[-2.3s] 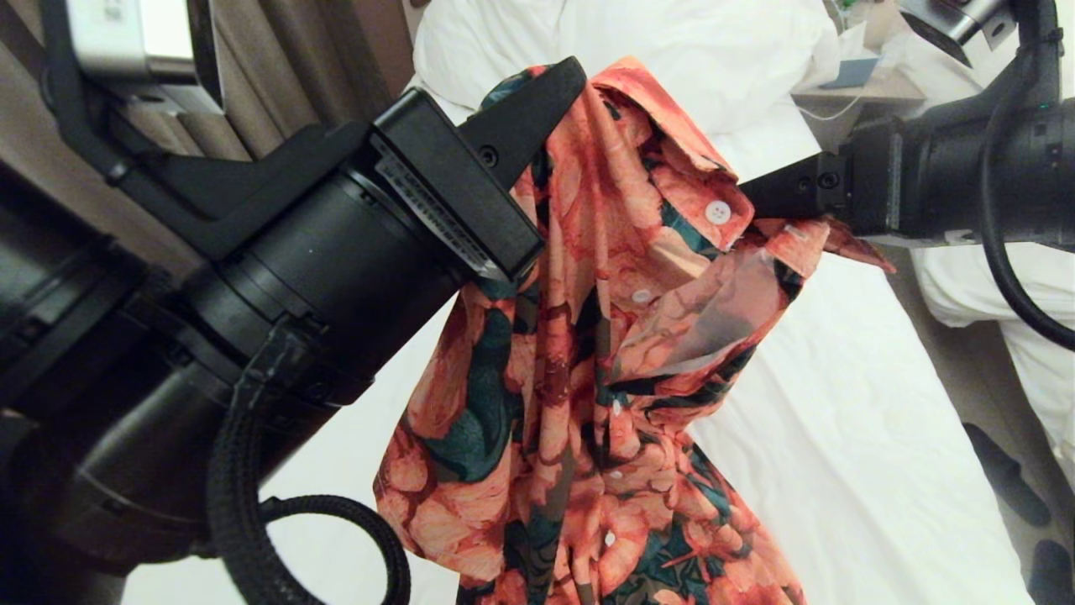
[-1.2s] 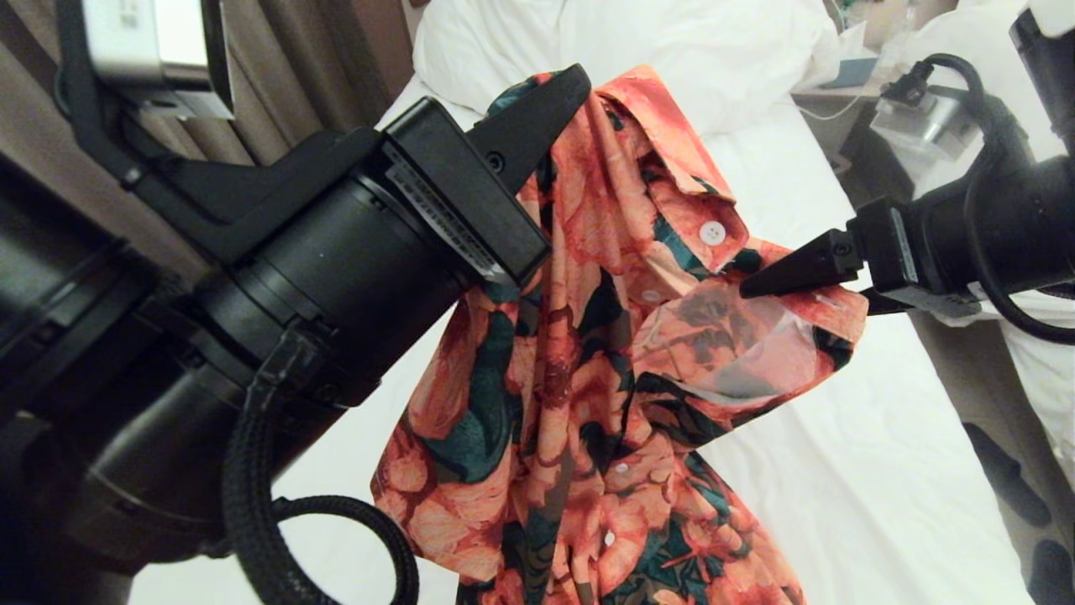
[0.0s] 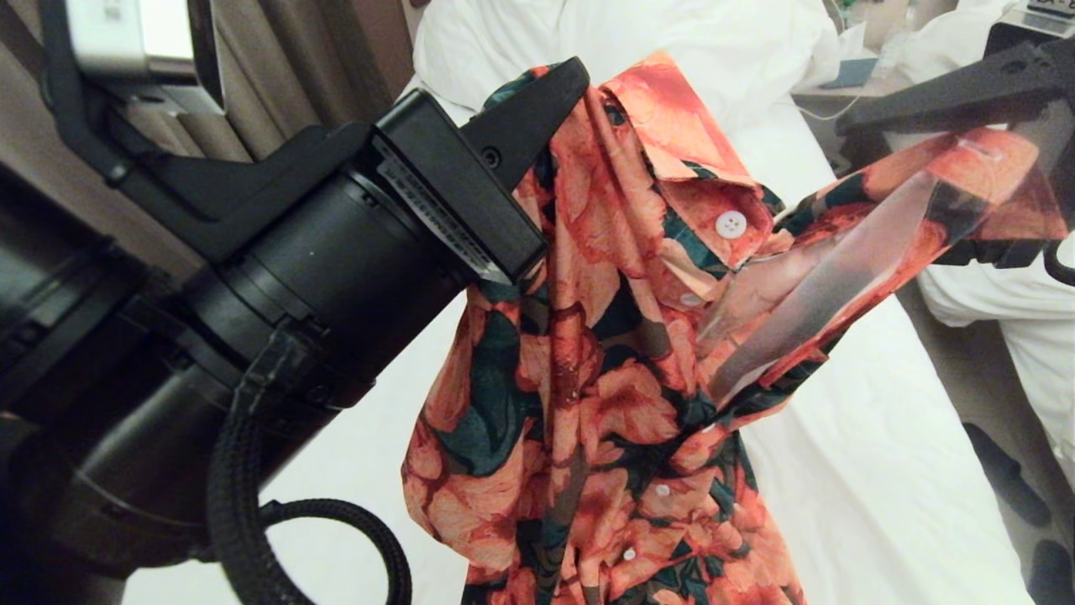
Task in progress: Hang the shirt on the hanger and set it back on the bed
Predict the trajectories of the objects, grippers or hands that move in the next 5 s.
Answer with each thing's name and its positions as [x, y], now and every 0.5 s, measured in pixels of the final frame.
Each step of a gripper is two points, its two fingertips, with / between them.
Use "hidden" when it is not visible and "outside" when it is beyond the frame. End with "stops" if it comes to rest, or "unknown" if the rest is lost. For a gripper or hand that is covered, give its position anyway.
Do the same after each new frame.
orange floral shirt: [647, 344] [670, 328] [638, 336] [615, 355] [604, 365] [621, 357] [638, 349] [598, 330] [563, 349] [563, 367] [563, 367]
cream wire hanger: [714, 294] [738, 277] [722, 269] [697, 295] [698, 317] [708, 298] [717, 279] [678, 293] hidden hidden hidden
robot's left gripper: [583, 87]/[587, 85] [581, 84]/[585, 82] [574, 73]/[578, 71] [575, 72]/[578, 70] [574, 72]/[578, 70] [578, 79]/[582, 78] [580, 81]/[583, 79] [571, 69]/[574, 67] [546, 36]/[549, 34] [572, 70]/[576, 68] [568, 62]/[571, 60]
robot's right gripper: [832, 136]/[832, 251] [884, 18]/[851, 185] [866, 122]/[875, 237] [823, 276]/[908, 300] [802, 290]/[907, 262] [792, 244]/[896, 201] [828, 86]/[940, 62] outside [811, 104]/[910, 152] [740, 206]/[837, 229] [706, 253]/[756, 261]

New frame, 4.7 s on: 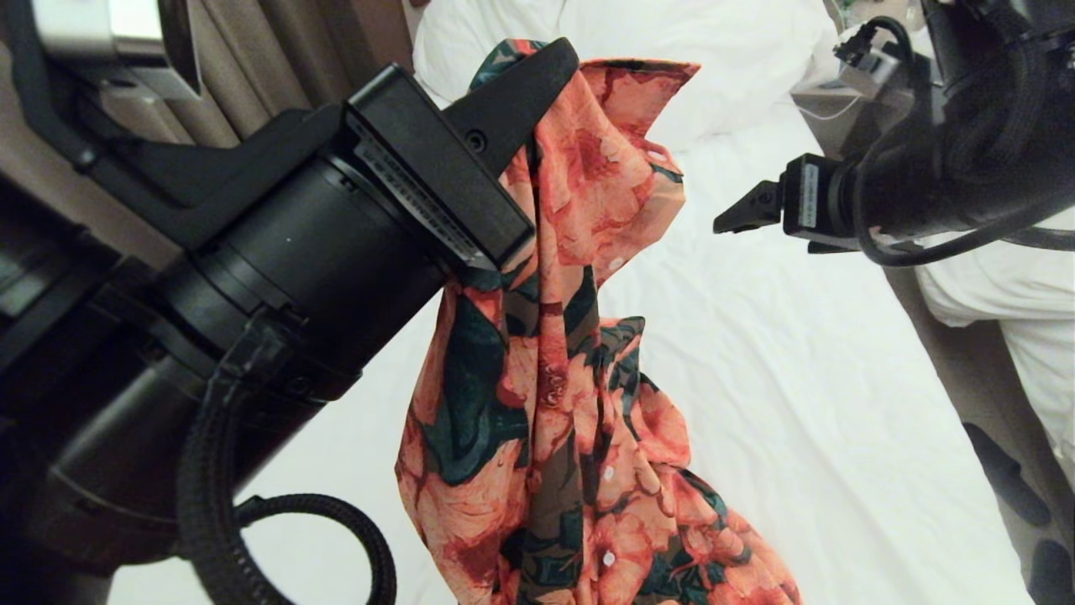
orange floral shirt: [563, 370] [563, 366] [563, 362] [563, 361] [563, 361] [560, 363] [554, 367] [566, 370] [577, 402] [592, 429] [605, 432]
robot's left gripper: [572, 70]/[576, 68] [566, 60]/[569, 57] [562, 55]/[565, 52] [557, 47]/[561, 45] [558, 48]/[561, 45] [561, 50]/[564, 48] [561, 51]/[564, 49] [581, 86]/[584, 84] [616, 171]/[619, 171] [642, 259]/[646, 260] [642, 308]/[645, 310]
robot's right gripper: [719, 228]/[812, 246] [702, 258]/[709, 259] [648, 294]/[653, 294] [595, 290]/[647, 287] [560, 297]/[631, 289] [550, 304]/[601, 296] [565, 305]/[569, 305] [594, 265]/[598, 265] [619, 229]/[623, 228] [643, 185]/[648, 185] [664, 146]/[669, 145]

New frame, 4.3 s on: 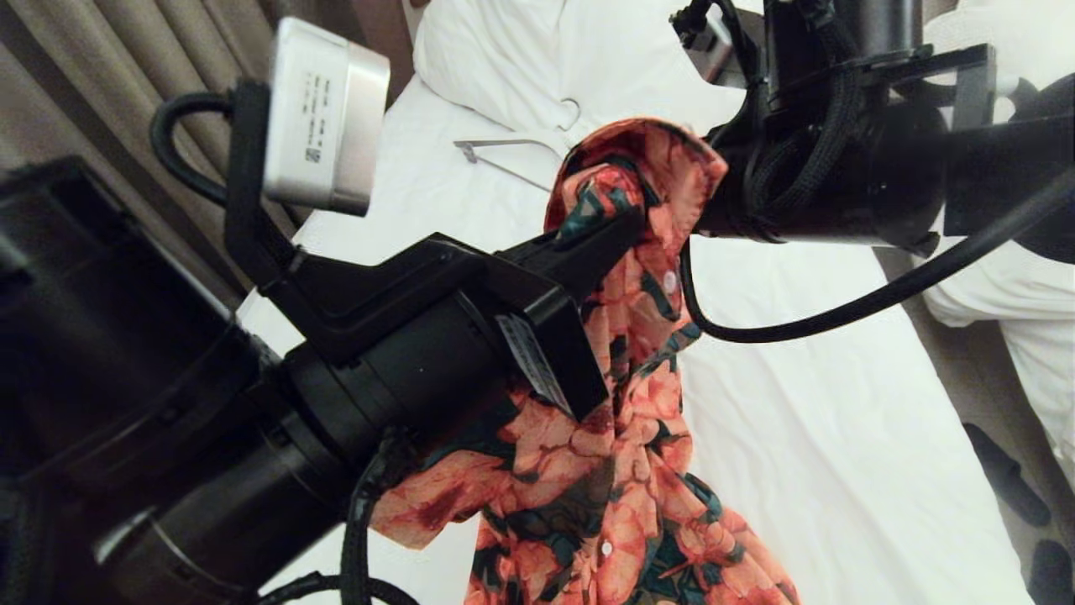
orange floral shirt: [588, 429] [601, 431] [613, 434] [626, 436] [636, 426] [644, 414] [658, 385] [681, 343] [710, 292] [737, 273] [736, 281]
cream wire hanger: hidden hidden hidden [681, 214] [694, 194] [702, 176] [729, 132] [759, 86] [793, 40] [821, 26] [820, 41]
robot's left gripper: [636, 222]/[639, 223] [638, 287]/[642, 289] [614, 305]/[617, 308] [576, 354]/[579, 358] [575, 361]/[577, 365] [563, 321]/[593, 355] [487, 229]/[567, 296] [448, 213]/[541, 283] [475, 237]/[532, 279] [502, 256]/[504, 257] [498, 254]/[500, 255]
robot's right gripper: [630, 200]/[634, 200] [657, 160]/[661, 159] [689, 120]/[694, 119] [726, 82]/[731, 82] [746, 50]/[751, 50] [747, 48]/[752, 47] [777, 25]/[782, 25] outside outside outside outside

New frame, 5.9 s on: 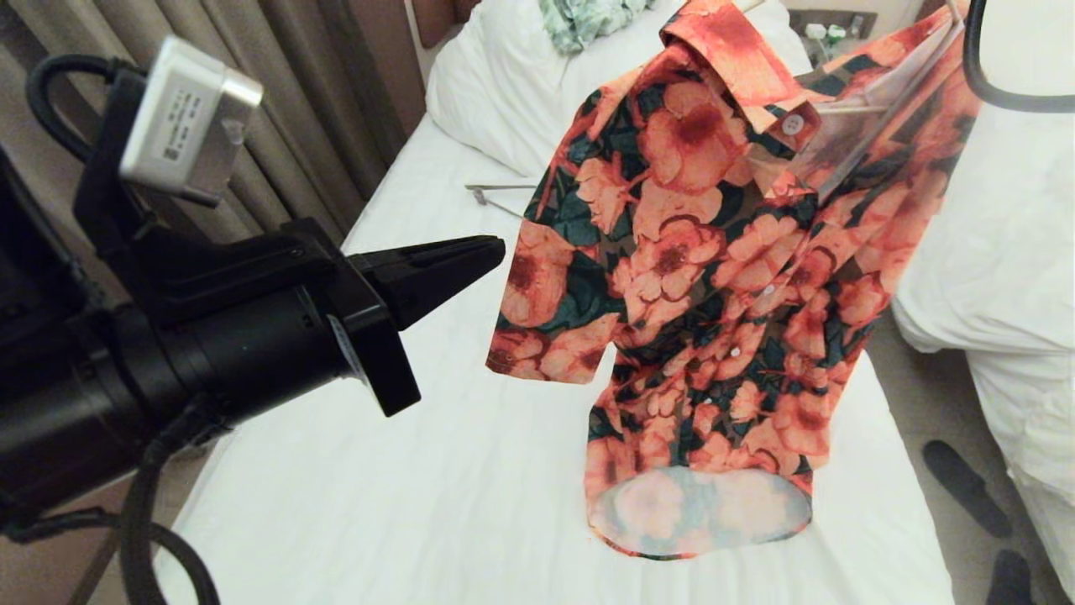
orange floral shirt: [726, 269] [728, 256] [729, 244] [729, 236] [725, 238] [717, 240] [695, 261] [680, 265] [675, 260] [676, 258] [684, 258]
cream wire hanger: [815, 59] [817, 59] [818, 59] [820, 60] [820, 62] [808, 72] [785, 93] stops
robot's left gripper: [501, 254]/[503, 255] [501, 252]/[503, 253] [504, 253]/[505, 254] [507, 256]/[509, 257] [521, 262]/[522, 263] [647, 311]/[650, 312] [769, 281]/[772, 282] [745, 231]/[839, 248] [668, 208]/[778, 231] [655, 191]/[747, 207] [668, 194]/[670, 194]

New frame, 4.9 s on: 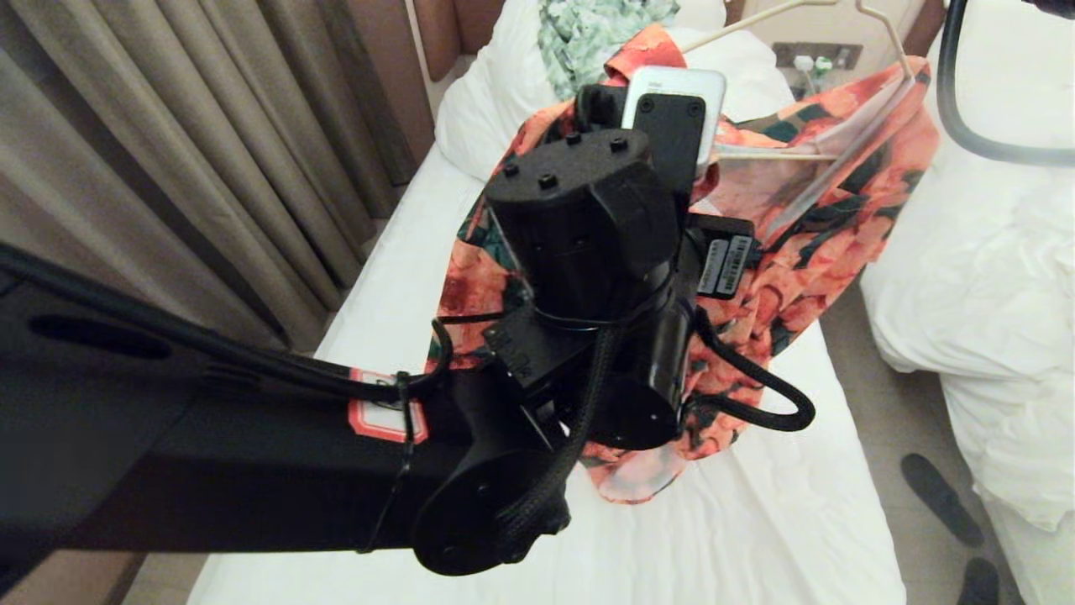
orange floral shirt: [680, 261] [712, 242] [739, 227] [748, 210] [759, 215] [752, 207] [738, 189] [704, 159] [711, 147] [734, 141] [742, 144]
cream wire hanger: [779, 87] [783, 78] [786, 71] [803, 47] [806, 47] [811, 30] [815, 17] hidden hidden hidden hidden
robot's left gripper: [674, 193]/[678, 194] [614, 183]/[617, 184] [573, 194]/[575, 194] [572, 204]/[573, 204] [583, 162]/[598, 164] [545, 210]/[630, 230] [408, 242]/[479, 251] [306, 280]/[308, 280] [152, 340]/[154, 339] [83, 337]/[85, 336] [23, 314]/[25, 314]

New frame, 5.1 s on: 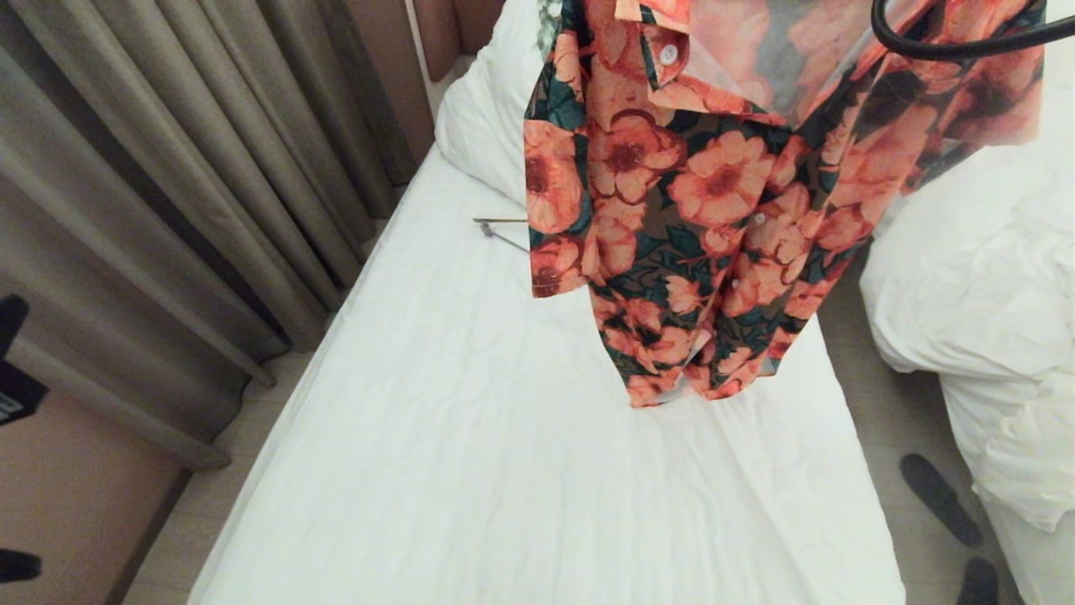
orange floral shirt: [744, 145] [739, 196] [731, 229] [723, 230] [714, 229] [705, 231] [705, 229] [672, 230] [640, 248] [627, 292] [639, 330]
cream wire hanger: hidden hidden [769, 79] [762, 84] [753, 85] [739, 87] [739, 87] [687, 102] [634, 140] [612, 194] [606, 229]
robot's left gripper: [22, 309]/[25, 309] [133, 250]/[135, 249] [454, 201]/[456, 201] [590, 235]/[630, 239] [574, 199]/[660, 209] [569, 153]/[670, 169] [573, 146]/[614, 154] [523, 148]/[526, 149] [420, 187]/[423, 187] [416, 240]/[456, 241] [403, 282]/[464, 290]
robot's right gripper: outside outside outside outside outside outside outside outside [764, 27]/[768, 26] [704, 95]/[708, 94] [674, 149]/[677, 148]

